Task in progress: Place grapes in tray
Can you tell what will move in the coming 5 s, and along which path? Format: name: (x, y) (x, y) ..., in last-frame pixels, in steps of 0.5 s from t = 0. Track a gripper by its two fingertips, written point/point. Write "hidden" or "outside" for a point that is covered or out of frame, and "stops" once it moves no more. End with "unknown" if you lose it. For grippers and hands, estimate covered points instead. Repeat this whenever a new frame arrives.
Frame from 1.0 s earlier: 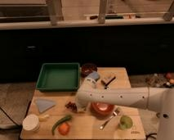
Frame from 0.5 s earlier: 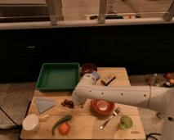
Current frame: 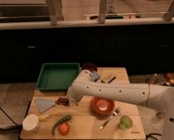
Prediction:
bunch of dark red grapes: (63, 102) (63, 99) (62, 96) (62, 93) (61, 90) (60, 87) (60, 84) (59, 81) (59, 78) stops
robot's right gripper: (68, 104)/(68, 103) (65, 100)/(65, 99) (62, 93)/(62, 92) (59, 88)/(59, 87) (59, 86)/(58, 85) (59, 86)/(58, 85) (60, 83)/(60, 82) (62, 81)/(61, 80) (63, 80)/(62, 79) (64, 78)/(63, 77) (64, 78)/(63, 77)

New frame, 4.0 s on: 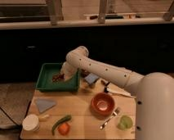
bunch of dark red grapes: (59, 78) (59, 78) (60, 77) (60, 77) (61, 77) (61, 77) (62, 76) (62, 76) (62, 76) stops
robot's right gripper: (63, 80)/(62, 79) (64, 78)/(63, 77) (64, 78)/(63, 77) (63, 78)/(63, 77) (63, 78)/(63, 77) (63, 78)/(63, 77) (64, 78)/(64, 77) (65, 78)/(65, 77) (66, 78)/(65, 77) stops

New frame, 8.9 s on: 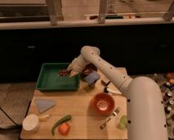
bunch of dark red grapes: (65, 73) (65, 73) (65, 76) (67, 80) (68, 83) stops
robot's right gripper: (68, 76)/(68, 75) (70, 79)/(66, 71) (72, 82)/(65, 68) stops

